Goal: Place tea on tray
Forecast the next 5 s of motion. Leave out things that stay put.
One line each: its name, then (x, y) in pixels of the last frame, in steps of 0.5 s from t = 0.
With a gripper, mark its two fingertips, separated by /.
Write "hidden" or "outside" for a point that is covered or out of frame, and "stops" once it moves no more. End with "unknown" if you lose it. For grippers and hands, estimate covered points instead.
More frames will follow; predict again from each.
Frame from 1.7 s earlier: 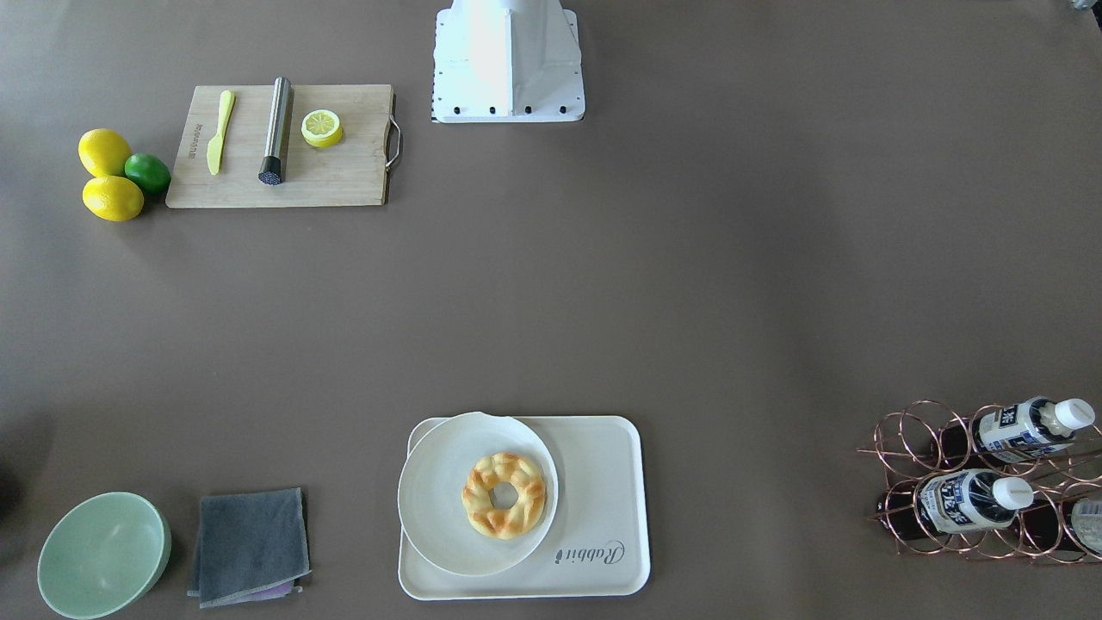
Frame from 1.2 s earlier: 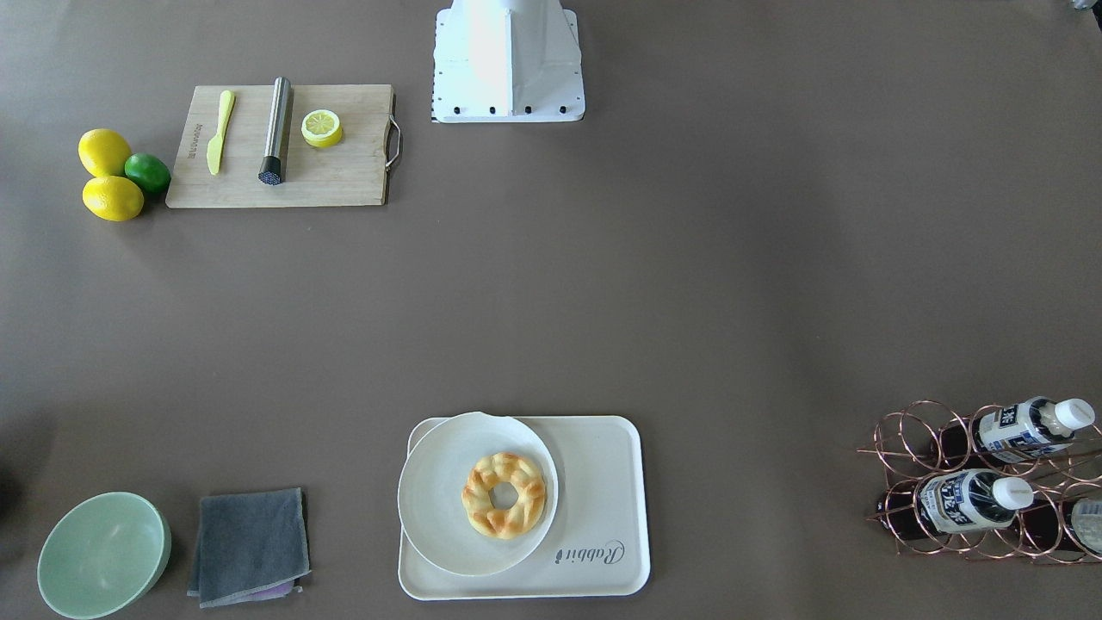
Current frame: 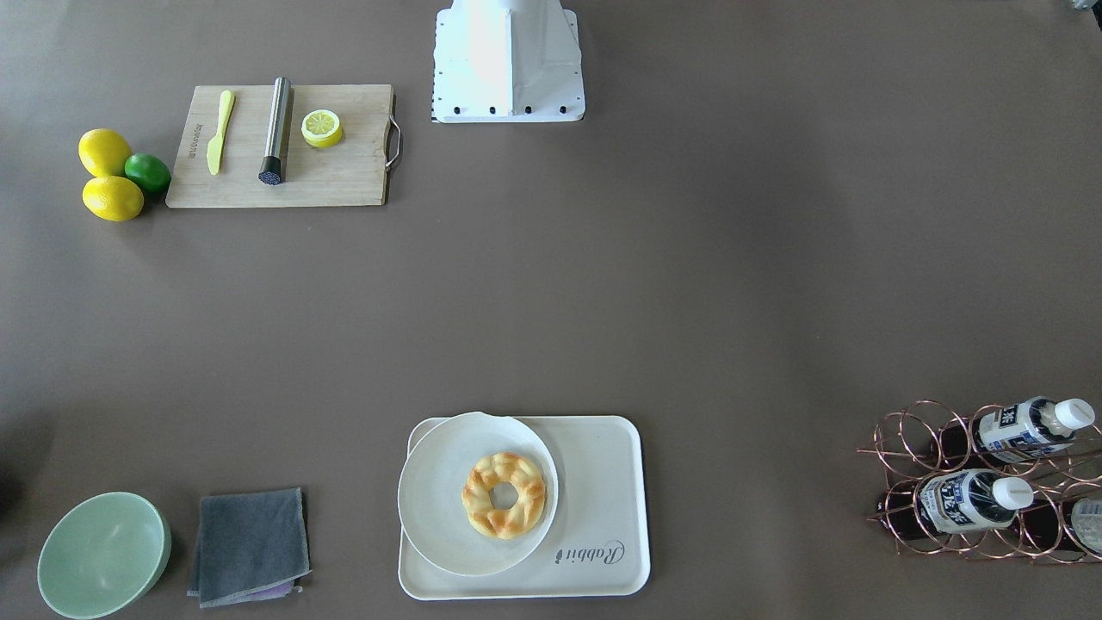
robot's left gripper: outside outside outside outside outside outside outside/(1053, 358) outside/(1034, 395) (1090, 418)/(1040, 407) (1086, 430)/(1042, 420) (1076, 431)/(1047, 425)

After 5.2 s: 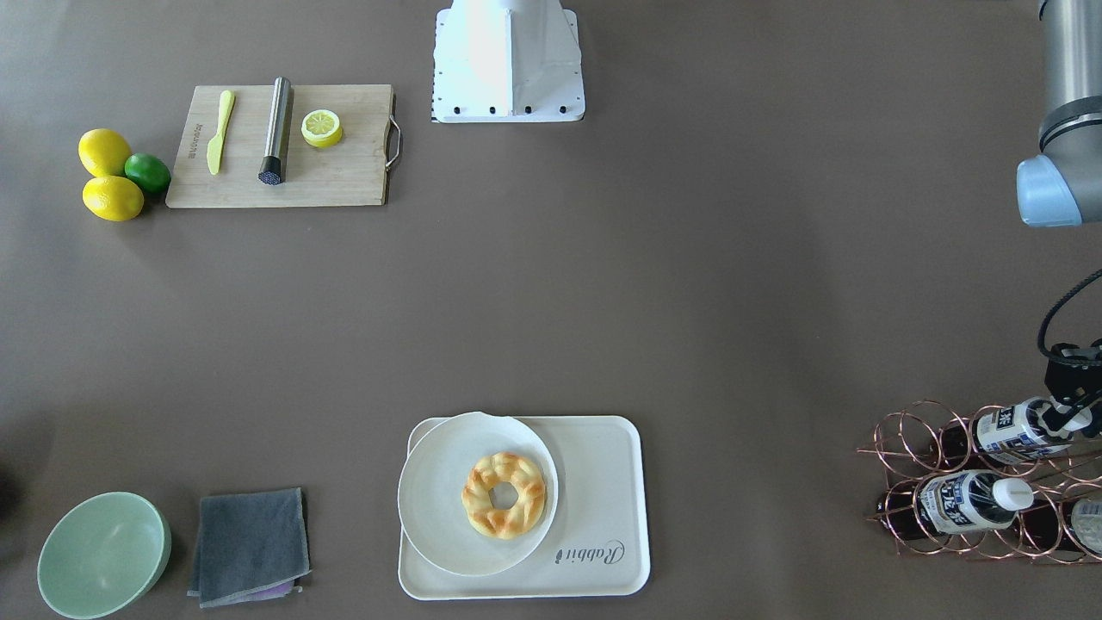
tea bottle with white cap: (1009, 432) (1017, 437) (1034, 387) (1040, 331) (808, 249) (644, 197) (586, 190) (560, 196) (534, 201) (525, 203) (525, 203)
robot's left gripper: (1077, 432)/(1047, 426) outside/(1087, 433) outside outside/(1086, 271) (852, 202)/(821, 199) (643, 165)/(614, 161) (560, 161)/(534, 158) (544, 174)/(519, 172) (542, 175)/(516, 173) (560, 164)/(494, 157) (612, 164)/(540, 152)
robot's right gripper: outside outside outside outside outside outside outside outside outside outside (135, 188)/(62, 212)

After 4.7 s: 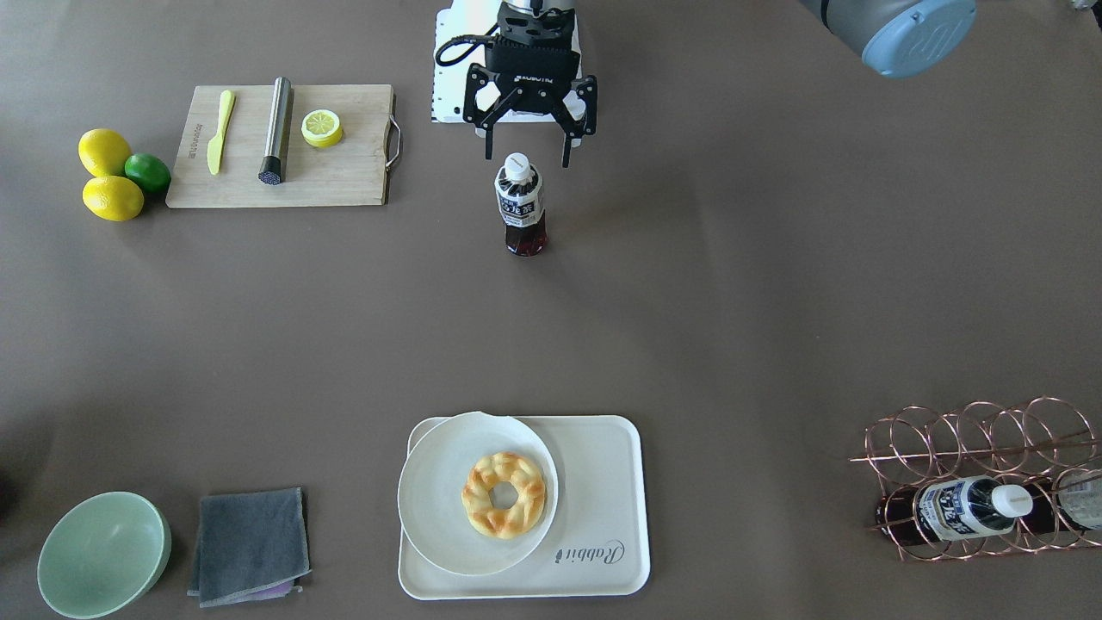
tea bottle with white cap: (525, 203) (525, 203) (525, 203) (525, 203) (526, 203) (531, 216) (554, 291) (577, 366) (589, 424) (588, 466) (587, 505)
robot's left gripper: (568, 160)/(498, 151) (658, 170)/(583, 155) (771, 205)/(696, 187) (871, 237)/(794, 216) (884, 245)/(808, 223) (884, 246)/(809, 224) (889, 243)/(814, 222) (912, 247)/(840, 229) (919, 250)/(848, 233) (921, 247)/(850, 231) (954, 230)/(883, 214)
robot's right gripper: outside (241, 160)/(171, 182) (479, 108)/(407, 117) (550, 110)/(484, 110) (559, 159)/(500, 159) (541, 168)/(517, 169) (584, 218)/(556, 219) (617, 378)/(585, 377) (609, 475)/(576, 473) (632, 477)/(563, 474) (579, 459)/(483, 462)

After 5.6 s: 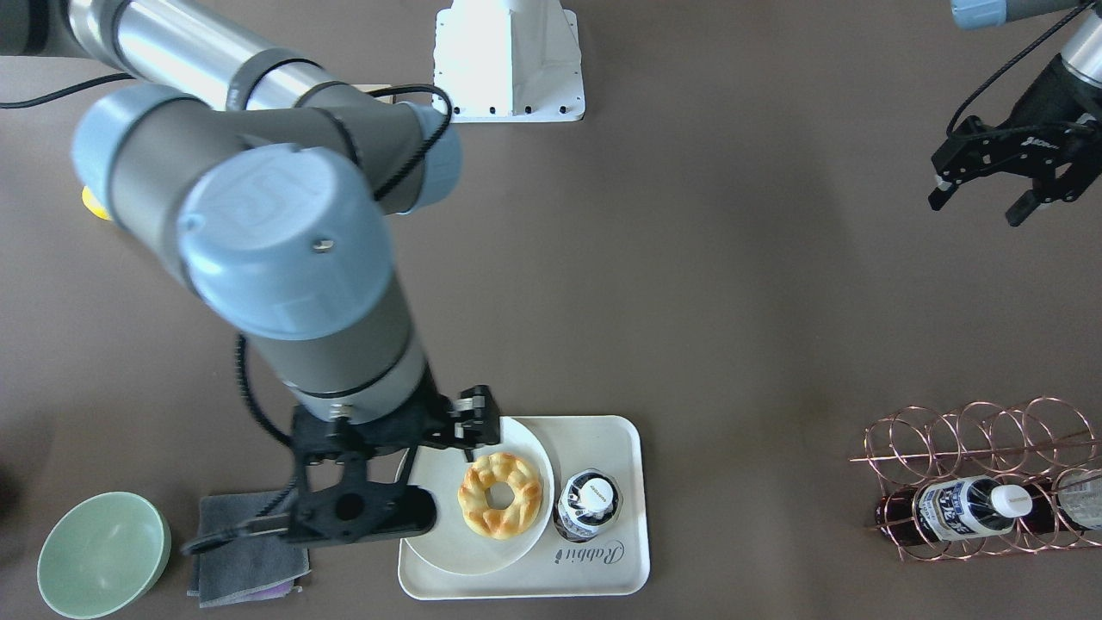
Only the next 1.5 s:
robot's left gripper: outside/(1098, 178) outside stops
robot's right gripper: (139, 441)/(35, 469) outside outside outside

